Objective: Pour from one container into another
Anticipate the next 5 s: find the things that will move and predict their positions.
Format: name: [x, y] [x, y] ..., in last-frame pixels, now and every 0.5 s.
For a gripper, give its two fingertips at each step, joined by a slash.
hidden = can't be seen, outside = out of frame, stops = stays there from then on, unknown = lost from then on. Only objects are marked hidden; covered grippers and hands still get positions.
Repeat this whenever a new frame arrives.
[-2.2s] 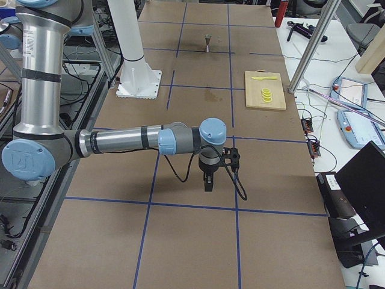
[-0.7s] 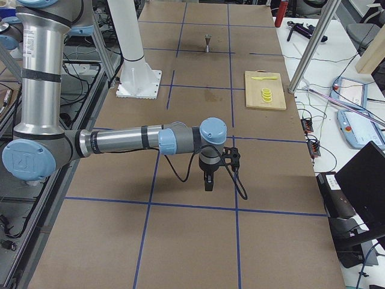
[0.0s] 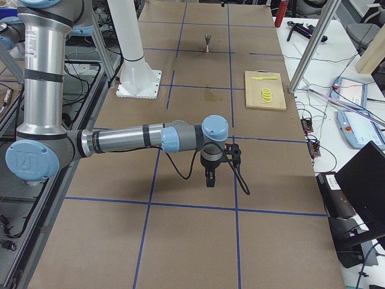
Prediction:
robot's left gripper: [223, 4]/[220, 8] [224, 13]/[222, 18] [220, 15]/[218, 21] [214, 20]/[213, 26] [207, 27]/[206, 33] [205, 30]/[204, 36] [205, 33]/[205, 39] [206, 38]/[205, 44] [206, 41]/[206, 46] stops

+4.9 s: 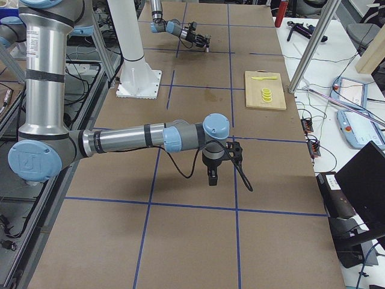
robot's right gripper: [209, 164]/[211, 183] [209, 164]/[211, 183] [209, 164]/[212, 183] [211, 161]/[213, 179] [210, 149]/[215, 168] [204, 131]/[208, 148] [198, 123]/[201, 139] [200, 122]/[201, 137] [195, 119]/[195, 132] [194, 123]/[193, 135] [196, 122]/[195, 134]

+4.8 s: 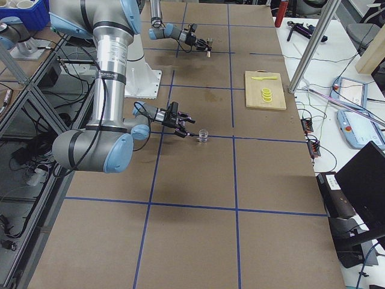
steel jigger: [209, 48] [209, 48] [209, 48] [209, 48] [209, 48] [209, 48] [209, 48] [209, 50] [208, 53] [207, 57] [206, 62]
small clear glass cup: [203, 136] [203, 136] [203, 136] [203, 136] [203, 136] [204, 135] [205, 132] [207, 123] [209, 110] [211, 96] [210, 81]
robot's left gripper: [209, 48]/[209, 49] [209, 48]/[209, 49] [209, 47]/[209, 49] [209, 47]/[209, 49] [209, 47]/[209, 49] [209, 47]/[209, 49] [209, 47]/[209, 49] [209, 48]/[209, 49] [209, 51]/[208, 53] [208, 56]/[207, 58] [207, 62]/[206, 64]
robot's right gripper: [195, 123]/[194, 135] [198, 124]/[197, 136] [204, 127]/[203, 139] [205, 130]/[203, 142] [205, 133]/[203, 144] [206, 134]/[204, 143] [207, 134]/[206, 140] [209, 126]/[209, 132] [212, 110]/[212, 116] [213, 96]/[213, 102] [212, 83]/[213, 88]

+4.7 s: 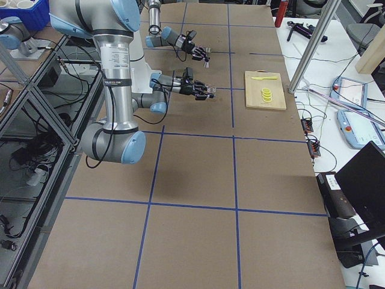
steel jigger: [207, 58] [206, 64] [205, 69] [205, 71] [205, 73] stops
small clear glass cup: [211, 92] [209, 76] [209, 63] [210, 62] [212, 60] [212, 59] [211, 60] stops
robot's left gripper: [208, 58]/[207, 60] [207, 64]/[206, 66] [206, 70]/[204, 72] [205, 73]/[204, 74] [206, 75]/[204, 77] stops
robot's right gripper: [212, 92]/[213, 98] [211, 78]/[212, 82] [209, 65]/[210, 70] [210, 62]/[211, 66] [213, 61]/[214, 64] [213, 63]/[215, 64] [212, 64]/[214, 65] [210, 63]/[212, 63] stops

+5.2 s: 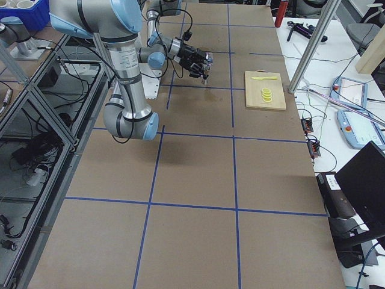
steel jigger: [205, 74] [205, 74] [205, 74] [205, 74] [205, 74] [205, 74] [205, 73] [205, 70] [206, 67] [206, 57] [206, 47]
small clear glass cup: [209, 58] [209, 58] [209, 58] [209, 58] [209, 58] [209, 58] [209, 57] [210, 58] [211, 58] [212, 66] [214, 74]
robot's left gripper: [206, 76]/[205, 78] [206, 76]/[205, 78] [206, 76]/[205, 78] [206, 76]/[205, 78] [206, 76]/[205, 78] [206, 76]/[205, 78] [206, 75]/[205, 77] [206, 75]/[205, 77] [207, 68]/[205, 70] [206, 58]/[205, 59] [208, 40]/[207, 42]
robot's right gripper: [208, 64]/[211, 62] [209, 64]/[212, 61] [209, 65]/[212, 61] [209, 65]/[212, 60] [209, 65]/[212, 60] [209, 65]/[213, 60] [209, 64]/[213, 60] [210, 61]/[213, 59] [212, 60]/[213, 63] [213, 71]/[215, 75] [215, 81]/[216, 86]

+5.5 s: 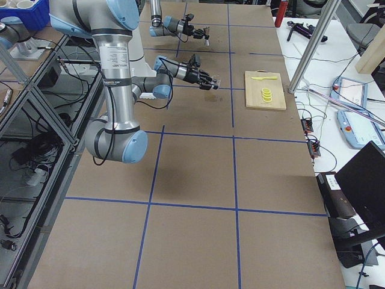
robot's left gripper: [206, 36]/[205, 37] [204, 40]/[204, 41] [204, 40]/[204, 42] [204, 40]/[203, 42] [203, 41]/[203, 42] [203, 42]/[202, 43] [203, 40]/[202, 42] [202, 37]/[199, 42] [201, 37]/[198, 43] [200, 38]/[196, 44] [197, 36]/[192, 41]

